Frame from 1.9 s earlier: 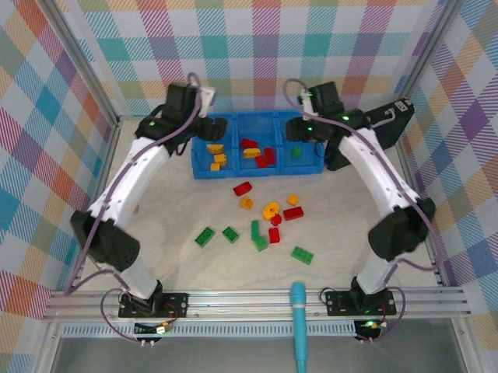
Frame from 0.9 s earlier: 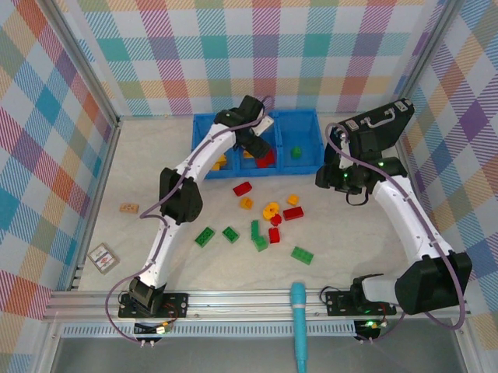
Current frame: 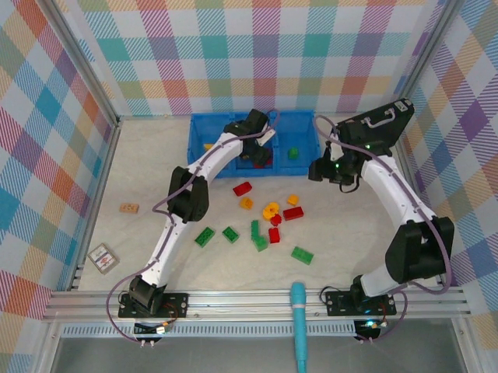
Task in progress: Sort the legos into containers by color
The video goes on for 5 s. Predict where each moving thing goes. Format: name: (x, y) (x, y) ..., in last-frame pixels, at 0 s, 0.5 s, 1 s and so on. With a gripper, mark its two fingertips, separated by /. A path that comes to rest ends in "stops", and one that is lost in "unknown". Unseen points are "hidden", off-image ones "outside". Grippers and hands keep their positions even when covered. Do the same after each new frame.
blue three-compartment bin: (254, 145) (254, 145) (254, 145) (254, 145) (252, 153) (253, 172) (254, 181) stops
yellow curved lego: hidden (247, 153) (247, 153) (247, 154) (246, 161) (247, 180) (249, 189) (248, 190) (247, 191) (246, 188) (248, 185)
long red lego: (293, 213) (293, 213) (293, 213) (293, 213) (293, 213) (295, 227) (296, 234) stops
red rectangular lego: (242, 188) (242, 188) (242, 188) (242, 188) (242, 192) (240, 212) (239, 221) stops
small rounded yellow lego: (246, 203) (246, 203) (246, 203) (246, 203) (246, 203) (244, 221) (244, 231) stops
yellow ring lego: (271, 211) (271, 211) (271, 211) (271, 211) (271, 211) (269, 220) (268, 225) stops
small square yellow lego: (293, 200) (293, 200) (293, 200) (293, 200) (293, 200) (292, 216) (291, 225) stops
green square lego: (293, 153) (293, 153) (293, 153) (293, 153) hidden (297, 193) stops
robot's left gripper: (248, 148)/(261, 158) (243, 116)/(259, 127) (154, 119)/(177, 123) (143, 139)/(166, 141) (146, 139)/(168, 140) (147, 142)/(169, 143) (147, 141)/(169, 141) stops
robot's right gripper: (313, 176)/(330, 179) (290, 134)/(306, 128) (245, 149)/(251, 132) (248, 157)/(251, 141) (245, 172)/(247, 153) (253, 203)/(254, 183) (244, 186)/(245, 170) (248, 196)/(249, 186) stops

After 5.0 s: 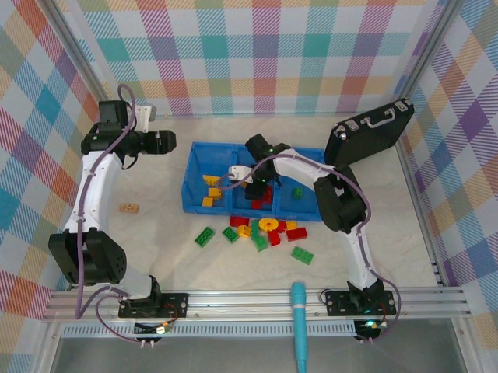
yellow curved lego: (247, 185) (253, 186) (258, 188) (261, 189) (260, 188) (260, 187) (255, 184) (254, 183) (251, 170) (232, 153) (216, 167)
robot's left gripper: (151, 140)/(172, 140) (150, 138)/(171, 138) (150, 137)/(171, 138) (149, 137)/(170, 137) (149, 137)/(170, 138) (150, 139)/(171, 139) (150, 139)/(171, 140) (150, 138)/(171, 139) (141, 133)/(165, 135) (133, 135)/(160, 139) (125, 142)/(155, 146)
robot's right gripper: (250, 197)/(250, 185) (258, 188)/(258, 188) (264, 193)/(264, 192) (262, 187)/(263, 175) (261, 185)/(261, 170) (266, 192)/(265, 176) (263, 188)/(262, 179) (261, 184)/(261, 180) (260, 170)/(260, 166) (235, 151)/(235, 147) (217, 170)/(216, 166)

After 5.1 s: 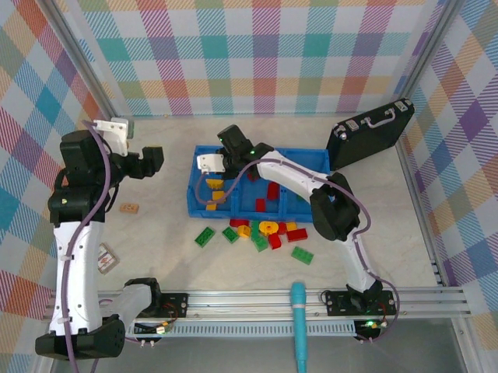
blue three-compartment bin: (259, 183) (261, 183) (261, 183) (261, 183) (261, 183) (261, 183) (256, 168) (253, 157) stops
yellow curved lego: (212, 172) (203, 190) (202, 191) (202, 191) (202, 191) (203, 189) (199, 181) (197, 171) stops
green square lego: (302, 194) hidden (303, 194) (303, 194) (303, 194) (303, 194) (297, 176) (293, 165) stops
robot's left gripper: (128, 145)/(157, 148) (138, 145)/(164, 143) (170, 158)/(191, 156) (187, 168)/(205, 168) (195, 174)/(205, 174) (198, 163)/(202, 162) (193, 156)/(196, 155) (186, 144)/(191, 143) (178, 119)/(194, 116) (159, 117)/(180, 118) (147, 127)/(171, 131)
robot's right gripper: (216, 168)/(215, 164) (221, 172)/(219, 154) (271, 133)/(293, 106) (305, 190)/(331, 176) (306, 237)/(331, 242) (299, 234)/(322, 241) (292, 226)/(315, 230) (288, 214)/(308, 211) (298, 228)/(304, 208) (301, 238)/(304, 218) (299, 241)/(300, 226)

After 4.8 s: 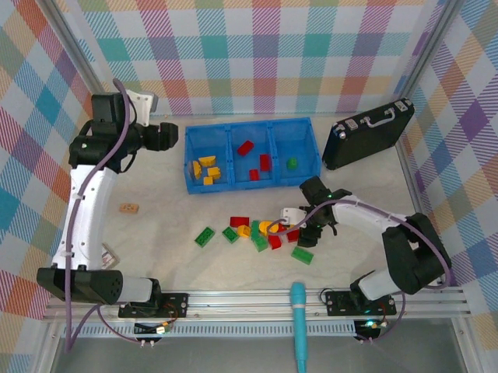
long red lego: (296, 235) (294, 224) (279, 192) (256, 154) (249, 157) (245, 163) stops
long green lego: (205, 237) (205, 237) (205, 237) (205, 237) (205, 237) (205, 237) (204, 237) (231, 188) (269, 140) (287, 147) (285, 163)
green square lego: (292, 163) (292, 163) (292, 163) (292, 163) (292, 163) hidden (292, 163) (292, 163) (292, 163) (294, 163) (303, 165)
robot's left gripper: (148, 127)/(172, 130) (147, 130)/(172, 134) (148, 154)/(172, 158) (168, 193)/(191, 195) (189, 227)/(210, 230) (191, 234)/(212, 236) (198, 240)/(211, 242) (217, 206)/(224, 207) (273, 136)/(280, 138) (281, 146)/(290, 148) (282, 135)/(298, 140)
robot's right gripper: (300, 241)/(300, 222) (300, 237)/(300, 232) (285, 186)/(286, 178) (256, 156)/(256, 150) (248, 159)/(249, 151) (244, 166)/(245, 153) (270, 179)/(271, 162) (298, 222)/(305, 204) (288, 242)/(301, 222) (305, 259)/(311, 233) (304, 269)/(309, 242)

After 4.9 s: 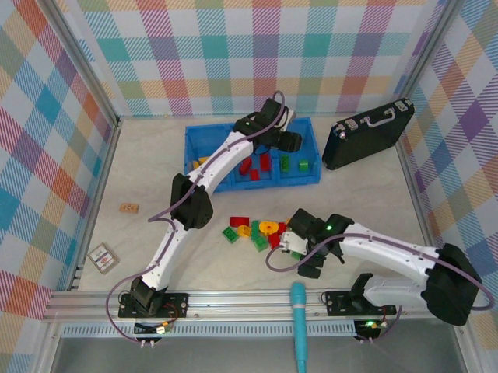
flat green lego: (302, 255) hidden hidden hidden hidden (293, 155) stops
robot's left gripper: (282, 140)/(297, 143) (267, 100)/(287, 108) (213, 128)/(235, 137) (166, 144)/(193, 152) (160, 152)/(189, 160) (160, 153)/(189, 162) (162, 155)/(190, 164) (161, 157)/(190, 166) (159, 158)/(189, 167) stops
robot's right gripper: (306, 269)/(311, 242) (298, 264)/(302, 245) (301, 251)/(303, 244) (301, 168)/(305, 162) (289, 147)/(293, 140) (286, 149)/(299, 136) (264, 223)/(280, 218) (253, 243)/(269, 238) (256, 247)/(266, 242) (263, 229)/(270, 226) (296, 151)/(303, 149)

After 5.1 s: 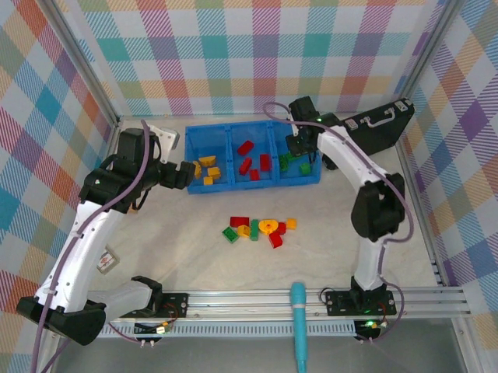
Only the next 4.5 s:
narrow green lego: (254, 229) (254, 229) (254, 229) (254, 229) (254, 229) (254, 229) hidden hidden hidden (289, 154)
yellow ring lego: (268, 226) (268, 226) (268, 226) (268, 226) (268, 226) hidden (275, 226) (274, 224) (277, 223) (279, 223)
small red lego: (281, 228) (281, 228) (281, 228) (281, 228) (281, 228) (282, 228) (291, 229) (301, 233) stops
small square yellow lego: (291, 224) (291, 224) (291, 224) (291, 224) (291, 224) (292, 224) (299, 223) (308, 221) stops
robot's left gripper: (156, 157)/(187, 167) (155, 159)/(186, 169) (154, 162)/(185, 172) (147, 174)/(180, 185) (148, 177)/(181, 188) (148, 176)/(181, 187) (149, 176)/(182, 186) (148, 175)/(181, 186) (151, 174)/(184, 185) (152, 178)/(184, 188)
robot's right gripper: (295, 149)/(302, 147) (288, 140)/(296, 137) (291, 153)/(305, 150) (262, 207)/(278, 207) (249, 224)/(262, 225) (247, 230)/(257, 230) (252, 240)/(261, 240) (261, 230)/(268, 230) (289, 160)/(295, 159) (287, 152)/(295, 152)

